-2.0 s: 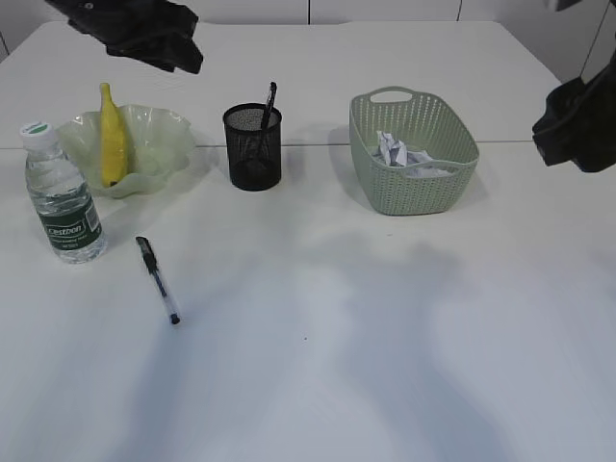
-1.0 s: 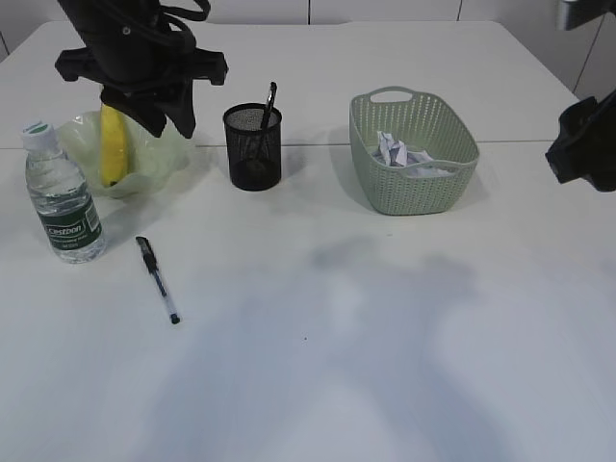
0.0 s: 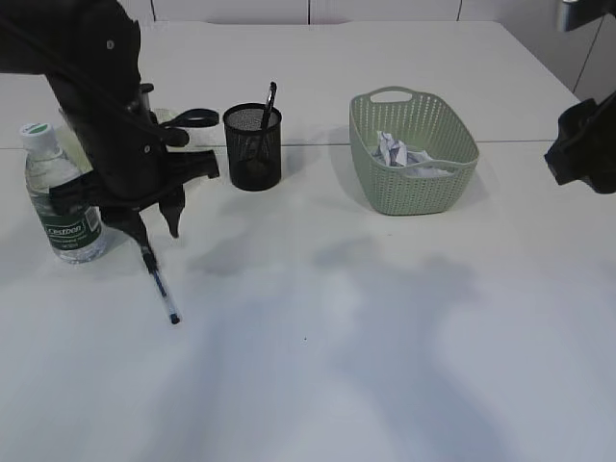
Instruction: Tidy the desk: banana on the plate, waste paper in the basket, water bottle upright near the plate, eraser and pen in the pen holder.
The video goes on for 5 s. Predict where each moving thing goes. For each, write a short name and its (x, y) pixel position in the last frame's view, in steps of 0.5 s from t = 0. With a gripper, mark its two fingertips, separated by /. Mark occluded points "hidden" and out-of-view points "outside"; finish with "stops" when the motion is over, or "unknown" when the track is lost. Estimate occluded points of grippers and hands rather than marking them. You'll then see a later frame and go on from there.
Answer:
black and clear pen: (158, 280) (158, 280) (158, 280) (158, 280) (158, 280) (158, 280) (162, 272) (168, 239) (180, 174) (194, 118) (212, 126)
robot's left gripper: (145, 233)/(168, 226) (151, 282)/(173, 273) (161, 293)/(182, 284) (161, 292)/(182, 283) (158, 307)/(179, 298) (162, 307)/(175, 301) (166, 307)/(169, 305) (163, 272)/(166, 271) (159, 216)/(162, 216) (169, 161)/(173, 160) (194, 188)/(196, 188)
robot's right gripper: (565, 160)/outside (565, 161)/outside (566, 162)/outside (569, 164)/outside (569, 165)/outside (570, 165)/outside (571, 164)/outside (574, 161)/outside (579, 157)/outside (577, 151)/outside (558, 158)/outside

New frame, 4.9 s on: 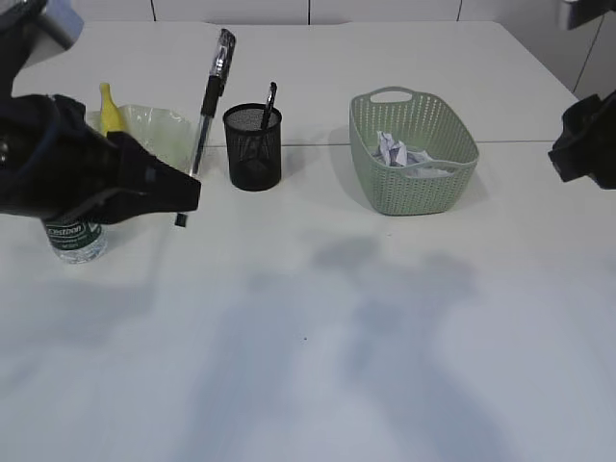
black and clear pen: (204, 128) (236, 119) (268, 110) (291, 107) (300, 112) (305, 115) (305, 115) (309, 113) (310, 88) (295, 66) (271, 60)
robot's left gripper: (181, 190)/(184, 189) (218, 143)/(221, 143) (255, 181)/(257, 182) (266, 184)/(267, 184) (276, 186)/(277, 187) (277, 186)/(278, 187) (275, 186)/(277, 187) (264, 180)/(278, 190) (245, 176)/(272, 190) stops
robot's right gripper: (571, 154)/outside (495, 169)/(552, 145) (405, 156)/(456, 139) (313, 73)/(364, 72) (274, 48)/(325, 61) (291, 55)/(303, 58) (292, 55)/(298, 56) (294, 54)/(299, 55) (332, 26)/(337, 27) (265, 28)/(270, 28) (269, 31)/(273, 31)

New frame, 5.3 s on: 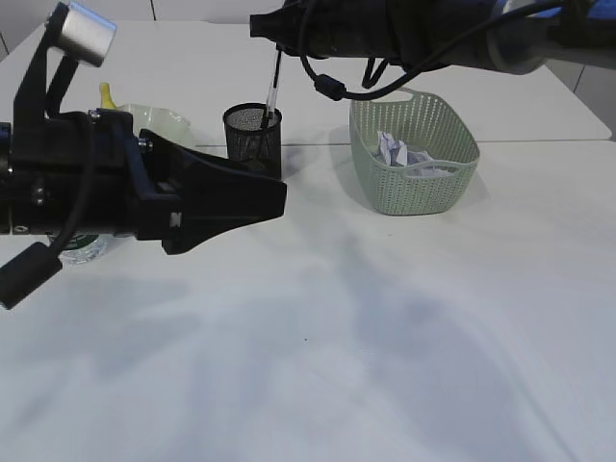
black and clear pen: (277, 65) (273, 75) (270, 77) (267, 60) (267, 82) (266, 105) (265, 127) stops
robot's left gripper: (240, 175)/(268, 189) (237, 174)/(266, 188) (236, 173)/(265, 187) (235, 173)/(264, 186) (232, 173)/(262, 185) (231, 173)/(262, 185) (231, 172)/(261, 185) (230, 172)/(261, 185) (225, 172)/(256, 184) (193, 166)/(228, 171) (115, 106)/(156, 107)
robot's right gripper: (270, 32)/(274, 32) (260, 34)/(264, 34) (268, 48)/(271, 48) (263, 51)/(267, 51) (265, 54)/(269, 54) (258, 55)/(274, 54) (253, 59)/(271, 59) (266, 57)/(283, 57) (292, 96)/(310, 95) (333, 87)/(353, 86) (376, 87)/(399, 84)

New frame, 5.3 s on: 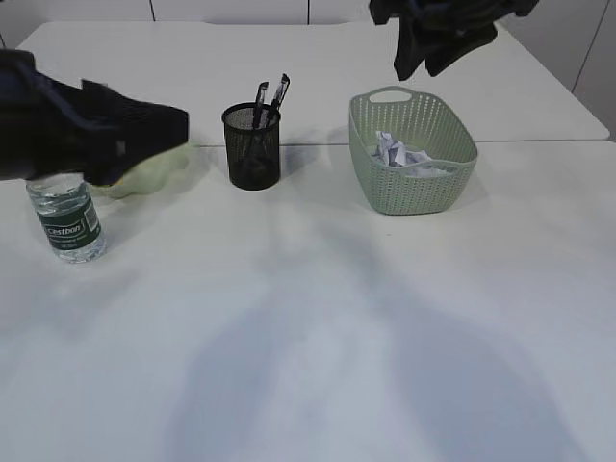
robot's left gripper: (132, 111)/(171, 119) (129, 205)/(165, 217) (25, 231)/(68, 234) outside outside stops
robot's right gripper: (403, 73)/(428, 70) (456, 5)/(485, 2) (509, 103)/(540, 96) (546, 144)/(577, 135) (614, 123)/outside outside outside stops

